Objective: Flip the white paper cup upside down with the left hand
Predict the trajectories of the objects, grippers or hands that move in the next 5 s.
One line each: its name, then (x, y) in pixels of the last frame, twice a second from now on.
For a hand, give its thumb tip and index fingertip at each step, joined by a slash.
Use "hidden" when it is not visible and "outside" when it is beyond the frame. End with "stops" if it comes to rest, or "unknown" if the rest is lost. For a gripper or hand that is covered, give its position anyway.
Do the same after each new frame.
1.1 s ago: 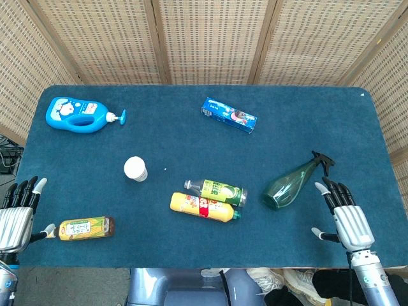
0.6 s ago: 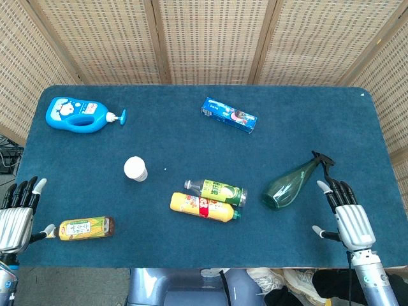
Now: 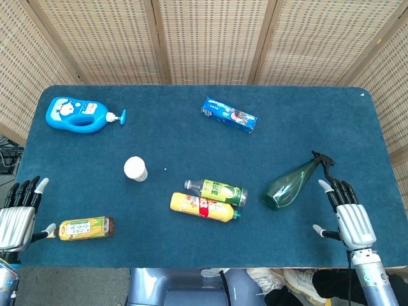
white paper cup: (136, 169) (136, 169) (136, 169) (136, 169) (136, 169) (137, 169) (143, 168) (148, 170) (140, 174) (137, 170) (136, 172)
left robot hand: (55, 225)/(47, 179) (74, 204)/(73, 164) (104, 180)/(111, 148) (123, 180)/(132, 147) (131, 183)/(142, 151) (135, 182)/(143, 157) (142, 177)/(145, 155) (146, 178)/(146, 161) (136, 184)/(136, 165) (131, 179)/(133, 150) (128, 180)/(134, 150)
right robot hand: (314, 226)/(319, 180) (316, 224)/(324, 178) (320, 221)/(329, 175) (323, 219)/(334, 173) (324, 218)/(336, 172) (326, 217)/(339, 171) (327, 216)/(340, 171) (324, 218)/(336, 173) (322, 220)/(333, 175) stops

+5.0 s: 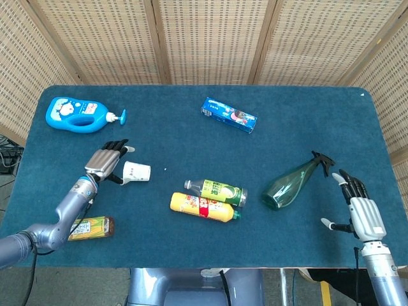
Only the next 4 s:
white paper cup: (136, 172) (136, 172) (136, 172) (139, 174) (147, 168) (143, 169) (140, 174) stops
left robot hand: (128, 180)/(134, 150) (138, 185)/(144, 156) (138, 186)/(143, 161) (140, 184)/(146, 162) (150, 178)/(152, 157) (148, 178)/(149, 158) (145, 184)/(145, 163) (138, 178)/(135, 143) (108, 180)/(106, 142)

